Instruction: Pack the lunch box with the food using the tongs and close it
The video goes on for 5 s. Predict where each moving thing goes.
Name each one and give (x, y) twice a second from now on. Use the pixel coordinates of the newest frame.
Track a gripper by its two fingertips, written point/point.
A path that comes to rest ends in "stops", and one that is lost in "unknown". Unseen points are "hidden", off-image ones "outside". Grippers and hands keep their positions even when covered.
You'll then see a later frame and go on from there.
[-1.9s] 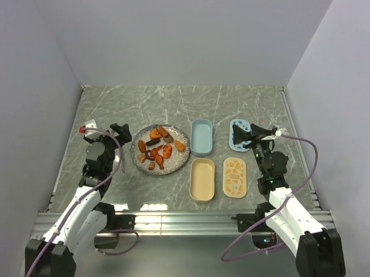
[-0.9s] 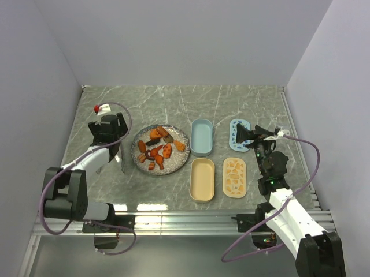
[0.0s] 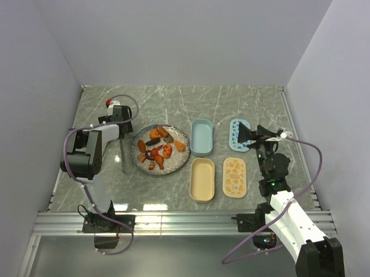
metal tongs: (114, 151) (121, 151) (119, 152) hidden hidden (136, 137) (148, 131) (152, 128) stops
robot's left gripper: (107, 134)/(124, 130) (112, 134)/(119, 132) (104, 127)/(112, 124) (104, 128)/(112, 125) (118, 127)/(127, 125) (127, 119)/(136, 118) (147, 114)/(157, 118) (149, 112)/(158, 116) (152, 112)/(159, 117) (153, 112)/(159, 116) (148, 110)/(153, 113)

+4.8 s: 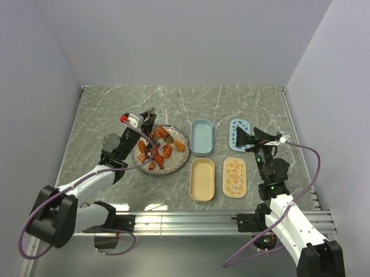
metal tongs: (151, 127) (151, 128) (152, 129) (152, 130) (151, 128) (149, 126) (148, 125) (156, 122) (178, 116) (197, 112) (195, 112)
dark sea cucumber piece: (153, 142) (153, 142) (153, 143) (151, 143) (150, 143) (149, 142) (149, 141) (154, 138) (174, 133) (192, 130) (195, 131)
robot's left gripper: (150, 112)/(155, 115) (149, 113)/(153, 115) (150, 115)/(154, 117) (148, 113)/(155, 117) (147, 111)/(154, 115) (150, 112)/(156, 115) (147, 111)/(153, 113) (152, 111)/(157, 113) (182, 100)/(186, 104) (207, 95)/(211, 98) (210, 94)/(214, 98)

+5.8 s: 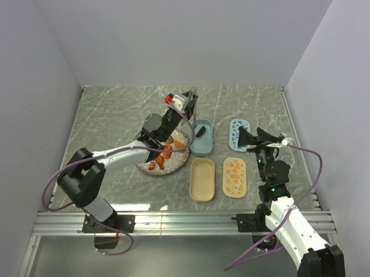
metal tongs: (193, 111) (187, 116) (181, 120) (175, 125) (175, 125) (176, 125) (178, 122) (187, 118) (198, 117) (203, 121) (188, 118)
orange fried nugget: (179, 145) (179, 145) (179, 145) (179, 145) (178, 144) (177, 143) (178, 140) (185, 135) (195, 135) (200, 139) (199, 141)
robot's left gripper: (191, 92)/(197, 96) (171, 103)/(179, 105) (170, 109)/(178, 111) (171, 111)/(178, 112) (172, 111)/(179, 112) (172, 109)/(178, 110) (176, 109)/(182, 110) (183, 98)/(189, 100) (200, 102)/(205, 105) (206, 106)/(211, 109) (205, 105)/(212, 110)

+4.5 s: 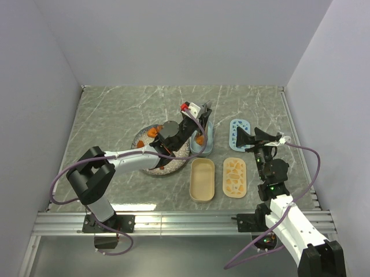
metal tongs: (203, 121) (187, 118) (171, 115) (157, 113) (156, 113) (157, 112) (159, 111) (159, 113) (169, 116) (194, 114) (204, 114)
reddish-brown sausage: (161, 132) (161, 132) (161, 132) (161, 132) (161, 132) (163, 132) (165, 133) (164, 134) (172, 138) (193, 135) (201, 135)
robot's left gripper: (206, 106)/(211, 110) (205, 105)/(212, 110) (180, 98)/(189, 101) (148, 97)/(156, 96) (146, 98)/(154, 97) (150, 98)/(156, 97) (153, 97)/(159, 96) (152, 98)/(158, 97) (162, 101)/(168, 101) (197, 98)/(203, 100) (206, 99)/(212, 101)

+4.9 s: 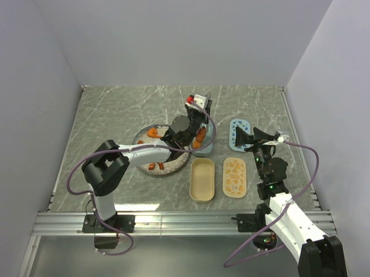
metal tongs: (204, 114) (205, 114) (203, 116) (177, 119) (166, 120) (166, 121) (167, 121) (169, 121) (171, 120) stops
reddish-brown sausage: (201, 134) (203, 138) (205, 141) stops
robot's left gripper: (206, 98)/(211, 100) (207, 99)/(213, 101) (204, 100)/(211, 103) (174, 102)/(181, 103) (159, 106)/(166, 106) (161, 107)/(167, 107) (162, 107)/(169, 107) (164, 106)/(171, 107) (168, 105)/(174, 106) (171, 103)/(177, 104) (171, 102)/(177, 103)

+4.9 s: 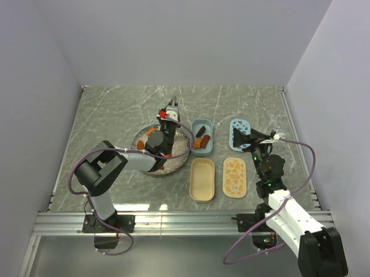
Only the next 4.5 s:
metal tongs: (173, 118) (173, 118) (173, 118) (174, 118) (176, 117) (189, 110) (199, 129) (204, 146) (209, 154) (211, 156)
brown meat chunk: hidden hidden hidden hidden hidden (185, 128) hidden (194, 163) (196, 170) (198, 171)
robot's left gripper: (171, 102)/(177, 103) (171, 102)/(177, 103) (171, 103)/(177, 104) (173, 104)/(178, 105) (173, 100)/(178, 102) (192, 93)/(197, 96) (209, 112)/(213, 115) (214, 129)/(218, 133) (219, 139)/(222, 143) (222, 139)/(226, 144)

